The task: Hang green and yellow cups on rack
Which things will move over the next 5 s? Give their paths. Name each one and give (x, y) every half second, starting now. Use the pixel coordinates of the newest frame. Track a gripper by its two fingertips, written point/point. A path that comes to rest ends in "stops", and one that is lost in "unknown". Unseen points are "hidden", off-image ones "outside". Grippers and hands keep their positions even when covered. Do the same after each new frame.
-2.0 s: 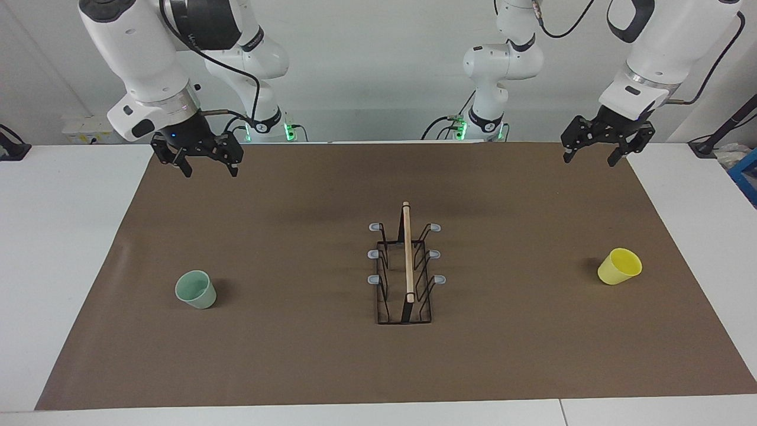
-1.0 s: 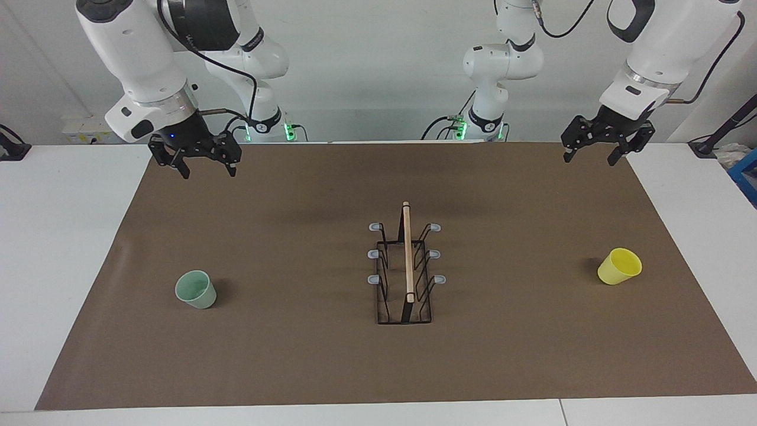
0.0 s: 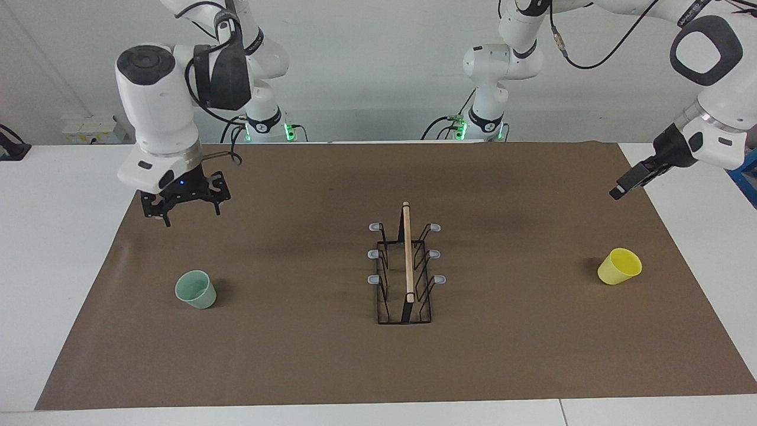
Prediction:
green cup: (196, 290) (196, 290) (196, 290) (196, 290) (196, 290) (196, 290) (194, 290) (192, 290) (193, 285) (207, 266) (236, 241)
yellow cup: (619, 266) (619, 266) (619, 266) (619, 266) (619, 266) (619, 266) (619, 266) (618, 268) (618, 272) (628, 270) (631, 257)
robot's left gripper: (615, 194)/(640, 182) (636, 231)/(641, 206) (663, 267)/(657, 237) (678, 288)/(664, 258) (661, 293)/(639, 265) (635, 281)/(610, 255) (630, 284)/(602, 260) (628, 287)/(600, 263) (617, 295)/(596, 276) (639, 293)/(617, 276) (643, 276)/(629, 258)
robot's right gripper: (169, 221)/(215, 212) (181, 250)/(211, 227) (188, 267)/(189, 235) (215, 289)/(215, 259) (219, 299)/(218, 270) (211, 309)/(208, 281) (197, 312)/(193, 284) (193, 310)/(190, 290) (198, 308)/(196, 288) (209, 285)/(215, 266) (238, 257)/(251, 239)

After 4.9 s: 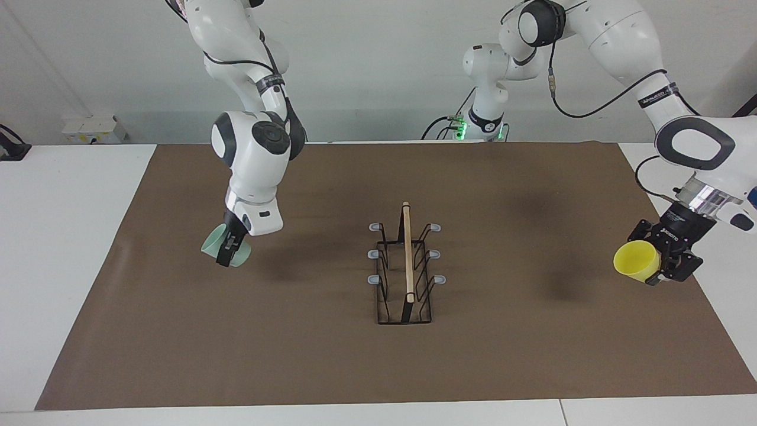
green cup: (226, 246) (268, 224) (297, 209) (309, 194) (323, 182) (347, 187) (365, 202) (374, 212) (377, 218) (376, 220) (378, 226)
yellow cup: (639, 260) (606, 247) (562, 247) (507, 248) (462, 236) (448, 230) (437, 224) (431, 230) (428, 238) stops
robot's left gripper: (648, 282)/(630, 263) (613, 267)/(612, 248) (561, 263)/(577, 248) (497, 266)/(520, 261) (449, 246)/(473, 249) (432, 237)/(456, 241) (424, 235)/(446, 238) (421, 230)/(451, 231) (430, 232)/(463, 229) (453, 227)/(490, 222) (509, 214)/(548, 215)
robot's right gripper: (229, 262)/(241, 243) (270, 251)/(285, 233) (303, 224)/(320, 203) (307, 214)/(326, 193) (323, 195)/(343, 174) (357, 203)/(375, 182) (370, 217)/(386, 197) (379, 230)/(393, 210) (381, 230)/(395, 210) (378, 231)/(391, 212) (376, 232)/(389, 212)

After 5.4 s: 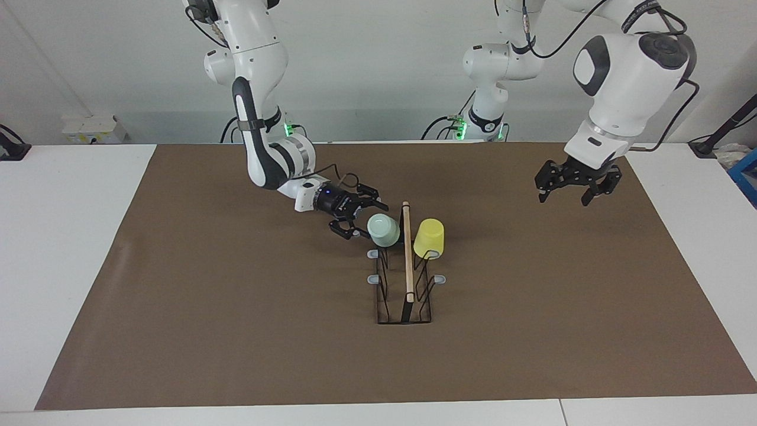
robot's left gripper: (550, 196)/(590, 199) (576, 173)/(617, 176) (578, 170)/(619, 173) (574, 161)/(615, 165) stops
robot's right gripper: (370, 236)/(388, 210) (358, 241)/(379, 217) (342, 233)/(363, 210) (287, 236)/(303, 213) (265, 223)/(275, 195) (245, 200)/(255, 168) (246, 194)/(264, 161) (223, 191)/(253, 165) (185, 192)/(220, 171) (190, 182)/(231, 174) (178, 162)/(221, 157)

